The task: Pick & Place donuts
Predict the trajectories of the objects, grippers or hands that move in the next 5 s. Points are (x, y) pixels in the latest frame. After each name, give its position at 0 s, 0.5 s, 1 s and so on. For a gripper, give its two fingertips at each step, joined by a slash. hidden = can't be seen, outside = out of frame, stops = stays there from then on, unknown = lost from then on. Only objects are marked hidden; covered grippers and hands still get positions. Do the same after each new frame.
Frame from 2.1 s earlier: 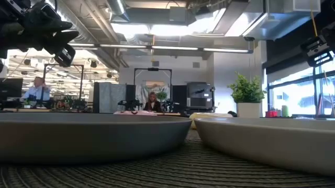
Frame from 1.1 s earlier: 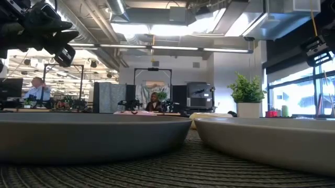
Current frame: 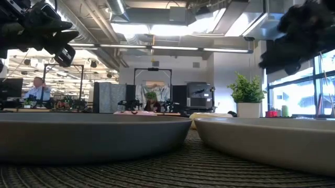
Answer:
large chocolate-glazed donut: hidden hidden hidden hidden hidden hidden hidden (269, 103) (267, 116) (266, 122) (266, 122)
robot's left gripper: (76, 32)/(71, 25) (77, 32)/(71, 26) (81, 34)/(76, 28) (81, 34)/(76, 28) (81, 34)/(76, 28) (81, 34)/(76, 28) (81, 34)/(76, 28) (81, 34)/(76, 28) (81, 34)/(76, 28) (81, 23)/(76, 17) (81, 10)/(75, 1)
robot's right gripper: (260, 59)/(258, 66) (278, 67)/(276, 76) outside outside outside outside (310, 59)/(310, 59) (258, 105)/(257, 105) (258, 105)/(256, 108) (254, 67)/(248, 74) (257, 37)/(254, 45)

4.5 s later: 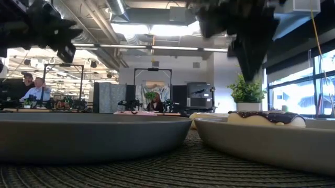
small brown donut with colorful sprinkles: hidden hidden hidden hidden hidden (2, 114) (92, 69) (103, 94) (103, 110) (100, 114) (101, 121)
robot's left gripper: (81, 28)/(76, 21) (81, 8)/outside (34, 72)/(35, 66) (24, 105)/(26, 102) (6, 125)/(7, 124) outside (102, 62)/(102, 62) (115, 96)/(115, 96) (110, 106)/(110, 106) stops
robot's right gripper: (254, 74)/(250, 80) (257, 36)/(253, 44) (252, 43)/(249, 53) (251, 43)/(247, 52) (251, 43)/(246, 52) (251, 43)/(247, 53) (250, 44)/(246, 53) (250, 44)/(246, 53) (251, 44)/(247, 53) (251, 45)/(247, 54) (247, 40)/(243, 50)

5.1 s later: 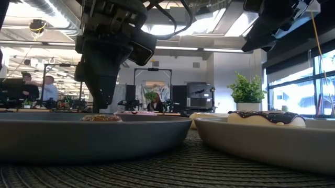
large pale yellow donut: (211, 121) (211, 121) (211, 121) (212, 121) (214, 106) (258, 67) (323, 64) (333, 100) (333, 115) (333, 123) (333, 124)
robot's left gripper: (106, 108)/(108, 104) (125, 68)/(129, 60) (132, 50)/(136, 41) (131, 50)/(136, 41) (131, 51)/(135, 41) (128, 50)/(133, 39) (129, 49)/(133, 39) (128, 49)/(131, 39) (125, 48)/(128, 37) (90, 58)/(93, 47) outside
robot's right gripper: (246, 40)/(243, 50) (232, 63)/(228, 72) (217, 105)/(219, 108) (216, 118)/(219, 120) (213, 108)/(213, 109) (252, 63)/(252, 63) (327, 58)/(327, 58) outside outside outside/(333, 114) (305, 85)/(294, 91)

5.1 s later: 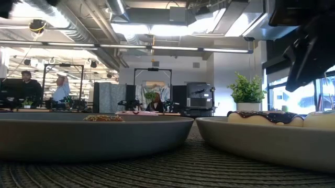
small white donut with brown crumb topping: hidden hidden hidden hidden hidden (20, 51) (41, 83) (63, 116) (60, 118) (58, 120) (57, 121)
robot's left gripper: outside outside outside outside outside (36, 52)/(36, 52) (67, 93)/(67, 93) (61, 111)/(61, 111) (60, 111)/(62, 110) (76, 91)/(83, 86) (82, 55)/(87, 46)
robot's right gripper: (298, 85)/(288, 90) (277, 80)/(271, 86) (273, 80)/(268, 87) (273, 81)/(268, 87) (274, 81)/(268, 87) (274, 81)/(268, 87) (274, 81)/(268, 87) (274, 81)/(268, 87) (274, 81)/(268, 87) (274, 81)/(267, 87) (258, 74)/(251, 81)

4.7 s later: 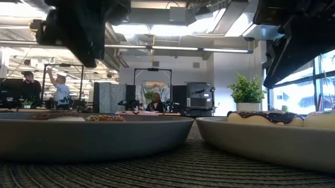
large green-frosted donut: hidden hidden hidden hidden hidden hidden (208, 2) (247, 11) (297, 58) (288, 111) (288, 114)
robot's left gripper: (92, 67)/(99, 60) (29, 43)/(29, 28) outside outside outside outside (115, 14)/(115, 13) outside (258, 52)/(259, 52) (252, 96)/(253, 96) (249, 102)/(253, 100)
robot's right gripper: (272, 81)/(265, 86) (255, 76)/(248, 83) (244, 78)/(241, 84) (237, 70)/(234, 78) (237, 69)/(234, 77) (236, 69)/(234, 77) (248, 58)/(245, 68) (278, 59)/(276, 66) stops

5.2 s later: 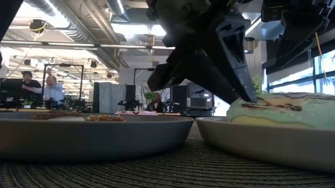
small pale purple-frosted donut: hidden hidden hidden hidden hidden hidden hidden hidden hidden (193, 85) (192, 115)
robot's left gripper: (246, 104)/(253, 100) (236, 110)/(257, 97) (235, 85)/(260, 65) (179, 20)/(190, 7) outside outside outside outside outside outside outside
robot's right gripper: (277, 59)/(277, 66) (278, 59)/(277, 66) (278, 59)/(277, 67) (278, 88)/(276, 92) (271, 121)/(272, 120) (271, 122)/(272, 122) (270, 121)/(270, 122) (271, 127)/(271, 127) (259, 112)/(259, 112) (195, 84)/(195, 85) (193, 117)/(194, 117)

